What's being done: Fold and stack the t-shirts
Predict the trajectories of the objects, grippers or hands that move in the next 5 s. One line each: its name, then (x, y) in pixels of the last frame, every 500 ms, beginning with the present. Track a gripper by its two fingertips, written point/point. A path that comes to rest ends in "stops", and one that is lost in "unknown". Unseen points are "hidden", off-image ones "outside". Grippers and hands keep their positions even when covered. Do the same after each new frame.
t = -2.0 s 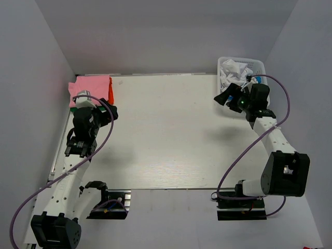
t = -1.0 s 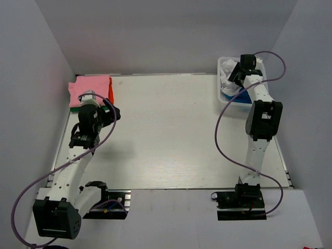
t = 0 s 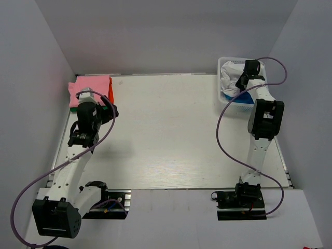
white t-shirt: (240, 77) (245, 62) (230, 33) (183, 54) (160, 96) (162, 110) (162, 110) (162, 111) (164, 111) (168, 115) (168, 115)
blue t-shirt: (243, 91) (244, 88) (238, 73) (202, 86) (184, 117) (185, 120) (185, 120) (186, 115) (193, 96) (206, 51) (253, 39)
robot's left gripper: (100, 113)/(115, 106) (96, 114)/(112, 107) (96, 115)/(111, 107) (97, 116)/(112, 109) (101, 118)/(115, 110) (111, 123)/(125, 117) (115, 124)/(129, 119) (114, 124)/(128, 119) (114, 124)/(127, 119) (113, 125)/(126, 119) (111, 122)/(125, 116)
robot's right gripper: (241, 87)/(241, 87) (257, 54)/(258, 55) (244, 17)/(245, 17) (189, 24)/(190, 23) (167, 95)/(179, 90) (180, 108)/(195, 103) (188, 129)/(201, 122) (191, 126)/(191, 126) (197, 85)/(197, 85) (221, 17)/(221, 17) (263, 3)/(263, 3)

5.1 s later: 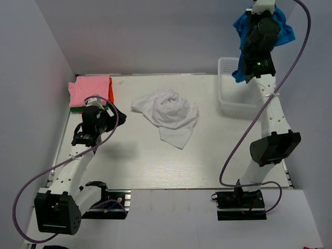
white t-shirt: (168, 115) (168, 115) (168, 115) (168, 115) (168, 115) (169, 106) (165, 104) (163, 108) (166, 125) (164, 141) (162, 150)
blue t-shirt: (260, 37) (242, 86) stops
robot's left gripper: (112, 122)/(125, 115) (114, 120)/(128, 113) (129, 120)/(142, 115) (133, 110)/(141, 107) (138, 109)/(138, 109) (131, 93)/(131, 93) (88, 71)/(88, 71) (68, 83)/(68, 83) (95, 83)/(95, 83) (108, 122)/(122, 114) (113, 137)/(126, 129)
robot's right gripper: (265, 7)/(265, 7) (242, 77)/(257, 76) (222, 65)/(239, 64) (189, 125)/(203, 123) (187, 126)/(197, 125) (200, 100)/(200, 100) (237, 66)/(237, 66) (259, 68)/(259, 68) (236, 64)/(236, 64) (193, 107)/(207, 108) (186, 119)/(200, 121)

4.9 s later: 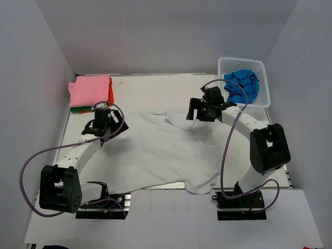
white t-shirt: (162, 150) (162, 150) (162, 150) (163, 149) (164, 145) (164, 144) (165, 141) (165, 130) (166, 125) stops
robot's left gripper: (113, 134)/(126, 126) (113, 139)/(126, 131) (113, 141)/(126, 133) (113, 143)/(126, 135) (112, 138)/(126, 130) (112, 129)/(125, 121) (115, 133)/(128, 125) (120, 114)/(133, 107) (120, 114)/(134, 109) (104, 156)/(116, 144) (111, 157)/(111, 157)
robot's right gripper: (187, 118)/(201, 119) (184, 125)/(194, 127) (187, 126)/(187, 126) (183, 114)/(183, 114) (192, 89)/(192, 90) (187, 84)/(199, 91) (190, 115)/(204, 118) (193, 105)/(207, 108) (192, 94)/(206, 95) (193, 113)/(208, 115) (193, 121)/(209, 124)

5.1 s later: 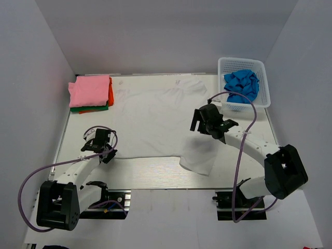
white t-shirt: (166, 124) (166, 124) (166, 123) (166, 119) (166, 111) (166, 109) (166, 109) (166, 109) (166, 109) (167, 116) (169, 134)
robot's left gripper: (112, 156)/(112, 156) (112, 156)/(112, 156) (113, 155)/(113, 155) (114, 139)/(114, 139) (113, 124)/(113, 124) (107, 117)/(119, 107) (112, 121)/(124, 111) (113, 122)/(124, 112) (116, 122)/(127, 112) (116, 129)/(127, 119) (111, 146)/(123, 135)
robot's right gripper: (192, 127)/(208, 129) (195, 169)/(212, 167) (201, 170)/(201, 170) (194, 139)/(194, 139) (197, 115)/(197, 115) (189, 103)/(202, 106) (178, 110)/(191, 112) (169, 107)/(181, 110) (181, 111)/(195, 114) (193, 126)/(206, 131) (201, 138)/(216, 142)

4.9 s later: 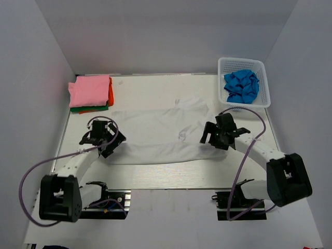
white t-shirt: (169, 134) (169, 134) (169, 134) (169, 134) (169, 133) (169, 134) (169, 135) (169, 138) (169, 141) stops
robot's left gripper: (113, 150)/(124, 139) (105, 128)/(117, 117) (105, 117)/(117, 108) (109, 115)/(116, 110) (114, 111)/(114, 111) (116, 114)/(116, 114) (115, 113)/(115, 113) (111, 117)/(111, 117) (109, 119)/(109, 119) (99, 144)/(110, 132) (114, 127)/(125, 116)
robot's right gripper: (201, 141)/(215, 146) (196, 115)/(212, 118) (187, 90)/(202, 91) (189, 96)/(203, 95) (191, 94)/(192, 94) (194, 100)/(194, 100) (199, 99)/(199, 99) (205, 105)/(205, 105) (204, 120)/(204, 120) (195, 143)/(208, 141) (182, 131)/(194, 129)

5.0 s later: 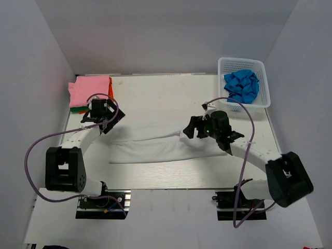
white t-shirt: (168, 142) (168, 142) (168, 142) (167, 141) (162, 134) (169, 133) (175, 133) (174, 130) (173, 127) stops
robot's left gripper: (112, 126)/(123, 115) (117, 133)/(129, 123) (116, 121)/(128, 113) (123, 135)/(136, 128) (133, 149)/(145, 142) (162, 161)/(175, 159) (156, 161)/(172, 161) (138, 148)/(155, 144) (145, 152)/(161, 152) (145, 162)/(159, 164) (152, 164)/(159, 166)
robot's right gripper: (183, 131)/(196, 128) (175, 145)/(185, 143) (182, 137)/(195, 136) (190, 139)/(204, 142) (181, 112)/(194, 115) (174, 100)/(186, 99) (175, 103)/(189, 101) (171, 120)/(184, 116) (164, 115)/(177, 112) (174, 122)/(189, 120) (185, 160)/(198, 159)

